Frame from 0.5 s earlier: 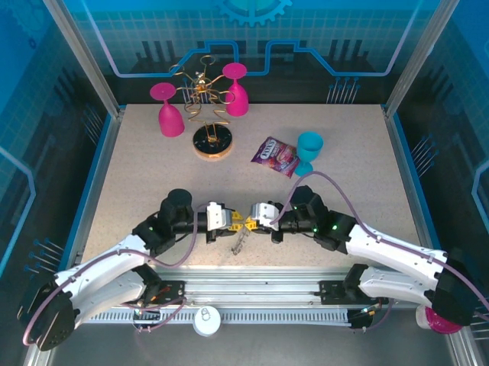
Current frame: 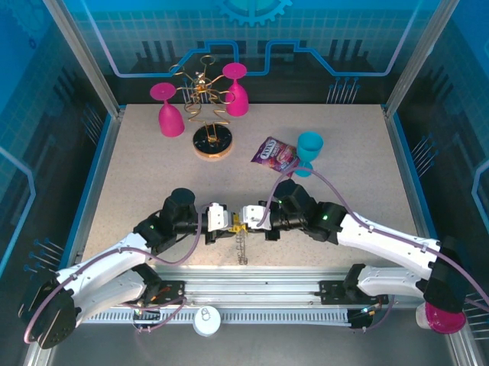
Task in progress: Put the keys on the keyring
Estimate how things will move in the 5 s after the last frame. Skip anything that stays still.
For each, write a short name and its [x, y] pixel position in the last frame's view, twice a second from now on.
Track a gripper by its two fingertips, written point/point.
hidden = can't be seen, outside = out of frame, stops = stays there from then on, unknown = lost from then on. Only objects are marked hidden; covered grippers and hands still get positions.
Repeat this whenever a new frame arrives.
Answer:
metal keyring disc: [241, 240] [243, 238] [244, 237] [245, 235] [245, 234] [245, 234] [244, 234] [243, 236] [244, 235] [244, 232] [232, 233]
robot's right gripper: [244, 225]/[244, 225] [245, 227]/[245, 220] [249, 227]/[250, 217] [251, 223]/[251, 223] [250, 224]/[251, 222] [250, 225]/[251, 218] [247, 222]/[248, 222] [249, 222]/[249, 222] [247, 226]/[247, 222] [253, 228]/[255, 220] [249, 222]/[249, 222]

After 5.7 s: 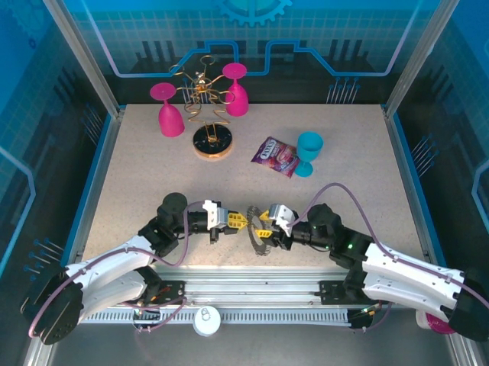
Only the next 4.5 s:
metal keyring disc: [258, 231] [251, 233] [246, 236] [244, 229] [254, 232] [249, 229] [244, 226] [240, 224] stops
key with yellow tag: [250, 224] [250, 224] [251, 223] [251, 219] hidden hidden hidden [267, 223] stops
robot's left gripper: [248, 222]/[248, 223] [248, 222]/[248, 222] [248, 221]/[248, 221] [247, 219]/[248, 220] [240, 208]/[243, 224] [184, 172]/[204, 182] [162, 181]/[190, 183] [161, 181]/[190, 186] [159, 180]/[186, 181] [157, 176]/[183, 175]
robot's right gripper: [257, 230]/[261, 218] [249, 236]/[252, 224] [253, 224]/[253, 223] [257, 221]/[257, 220] [256, 216]/[257, 215] [227, 210]/[227, 210] [266, 217]/[267, 210] [301, 187]/[314, 176] [316, 179]/[333, 175] [317, 169]/[338, 166]

